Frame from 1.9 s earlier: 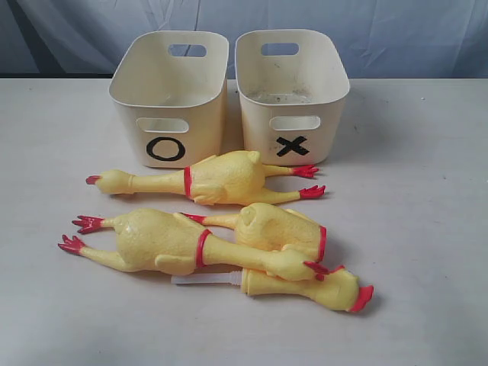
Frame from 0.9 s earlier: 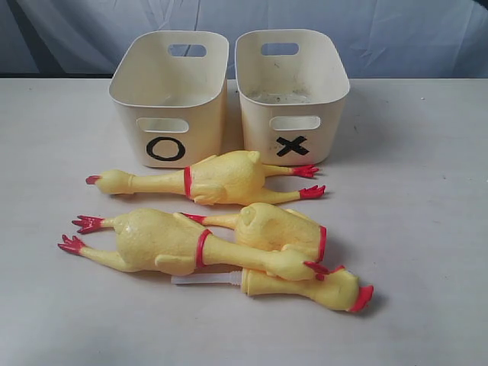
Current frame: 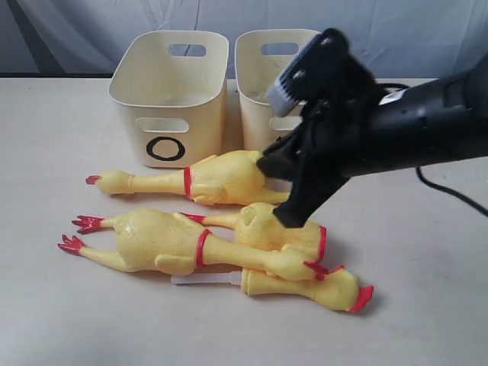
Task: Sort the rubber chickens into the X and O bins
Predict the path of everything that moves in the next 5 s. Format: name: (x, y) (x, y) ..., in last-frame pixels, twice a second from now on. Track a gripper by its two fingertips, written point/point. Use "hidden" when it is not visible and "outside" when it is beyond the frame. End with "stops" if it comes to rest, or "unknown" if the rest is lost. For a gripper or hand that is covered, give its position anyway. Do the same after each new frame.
whole rubber chicken: (185, 245) (185, 245) (159, 252) (147, 95) (154, 15) (158, 24) (148, 38) (151, 37) (154, 45) (161, 60) (170, 65)
whole rubber chicken: (211, 181) (211, 181) (211, 181) (211, 181) (211, 181) (211, 181) (211, 182) (212, 185) (213, 187) (213, 188) (213, 193)
cream bin marked O: (171, 100) (171, 100) (171, 100) (171, 100) (171, 100) (171, 101) (172, 106) (172, 108) (170, 108) (171, 107) (178, 111)
robot's right gripper: (258, 189)/(264, 178) (139, 278)/(168, 203) (155, 321)/(166, 268) (5, 113)/(38, 48) outside (118, 6)/(163, 1) (120, 69)/(159, 61) (115, 72)/(156, 60) (127, 59)/(177, 41) (139, 88)/(182, 58) (186, 191)/(192, 138)

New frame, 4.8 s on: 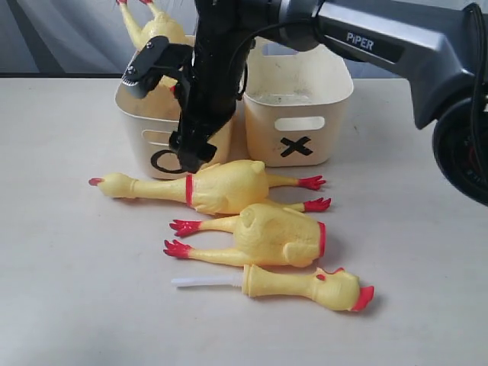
rubber chicken head with white tube: (288, 287) (288, 289) (288, 289) (288, 289) (288, 289) (270, 301) (217, 299) (103, 227) hidden (278, 90) (300, 86)
robot's right gripper: (184, 192)/(202, 147) (164, 131)/(178, 70) (256, 272)/(265, 210) (314, 341)/(315, 281) outside/(330, 308) (331, 350)/(329, 322) outside/(287, 354) (98, 222)/(107, 192) (245, 1)/outside (236, 102)/(279, 84) (259, 259)/(275, 218)

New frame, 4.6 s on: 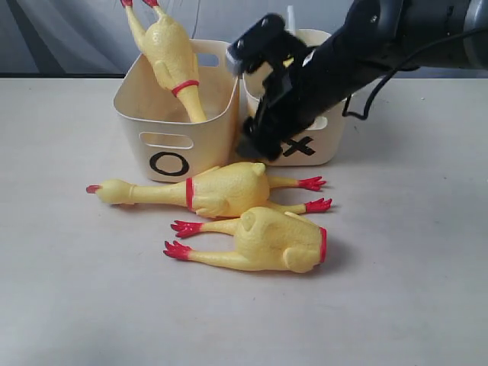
whole rubber chicken: (213, 193) (213, 193) (213, 193) (213, 193) (213, 193) (214, 196) (216, 205) (161, 166) (79, 54) (139, 34) (141, 69)
rubber chicken head with white tube: (294, 88) (301, 85) (301, 85) (301, 85) (305, 86) (310, 86) stops
headless rubber chicken body: (260, 241) (261, 244) hidden hidden (276, 62) (274, 90) stops
robot's right gripper: (236, 161)/(266, 127) (259, 290)/(270, 253) (146, 200)/(153, 166) outside (237, 65)/(285, 61) (243, 206)/(253, 156) (235, 241)/(231, 188) (224, 312)/(221, 288) (73, 5)/outside (146, 34)/(160, 27) (117, 124)/(157, 90)

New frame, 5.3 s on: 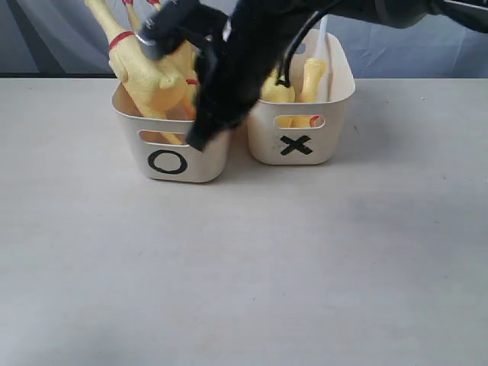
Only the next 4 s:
robot's right gripper: (195, 156)/(204, 142) (300, 178)/(306, 171) outside outside outside stops

